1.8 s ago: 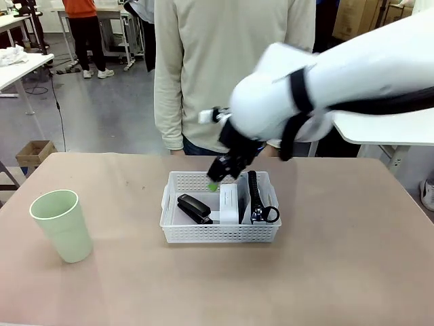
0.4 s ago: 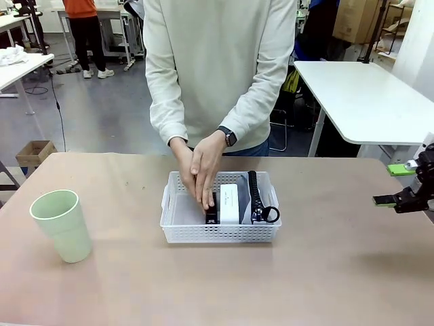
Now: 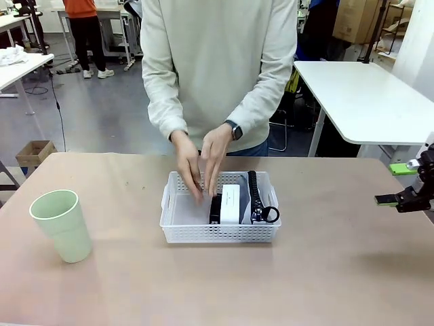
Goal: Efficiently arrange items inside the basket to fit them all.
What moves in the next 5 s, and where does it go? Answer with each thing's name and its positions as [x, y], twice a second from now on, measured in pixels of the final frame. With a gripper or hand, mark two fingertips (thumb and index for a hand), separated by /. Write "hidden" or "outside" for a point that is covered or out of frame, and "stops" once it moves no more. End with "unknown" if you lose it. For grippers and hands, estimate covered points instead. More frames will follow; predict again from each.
hand on the left: [199, 181]/[202, 198] [186, 150]/[182, 155] [169, 162]/[164, 171] [170, 164]/[166, 172] [172, 165]/[168, 174] [187, 162]/[182, 172] [196, 162]/[191, 171] stops
hand on the right: [204, 158]/[206, 190] [242, 148]/[247, 157] [252, 159]/[256, 168] [255, 160]/[259, 168] [258, 160]/[262, 169] [267, 161]/[271, 170] [274, 162]/[278, 171] stops
robot's left gripper: outside outside outside outside outside outside outside outside/[21, 218] [10, 261]/[33, 229] [9, 258]/[32, 227] [27, 261]/[44, 232]

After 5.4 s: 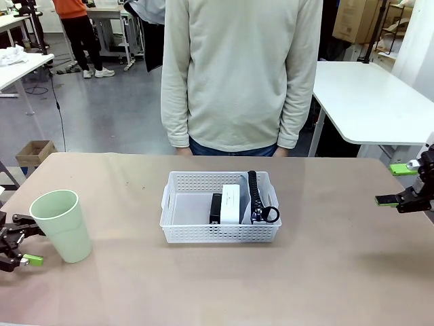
light green cup: [63, 225] [63, 225] [63, 225] [64, 225] [70, 222] [79, 220] [82, 220] [85, 217] [67, 192] [48, 166] [29, 141]
robot's left gripper: [39, 262]/[54, 235] [41, 262]/[55, 235] [41, 262]/[55, 235] [43, 263]/[57, 236] [66, 251]/[76, 226] [82, 256]/[95, 230] [88, 250]/[101, 225] [90, 233]/[101, 210] [94, 230]/[102, 213] [81, 203]/[84, 197] [39, 156]/[48, 137]

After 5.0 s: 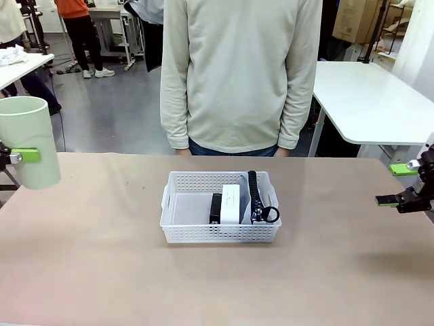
light green cup: [29, 141] [80, 145] [131, 149] [174, 159] [186, 175] [188, 181] [191, 185] [192, 190] [193, 195] [195, 198] [198, 200]
robot's left gripper: [39, 156]/[48, 137] [46, 164]/[54, 145] [118, 136]/[117, 132] [198, 168]/[185, 175] [200, 168]/[186, 175] [208, 188]/[186, 194] [210, 179]/[184, 186] [206, 183]/[180, 189] [209, 197]/[183, 200] [214, 197]/[185, 200] [215, 193]/[186, 196]

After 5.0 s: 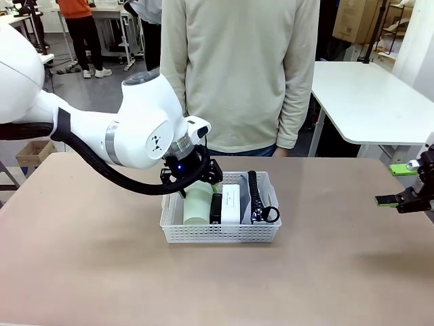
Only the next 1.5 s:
light green cup: [198, 200] [196, 199] [190, 199] [187, 199]
robot's left gripper: [215, 193]/[186, 196] [214, 149]/[188, 165] [73, 150]/[79, 180] [23, 160]/[44, 188]

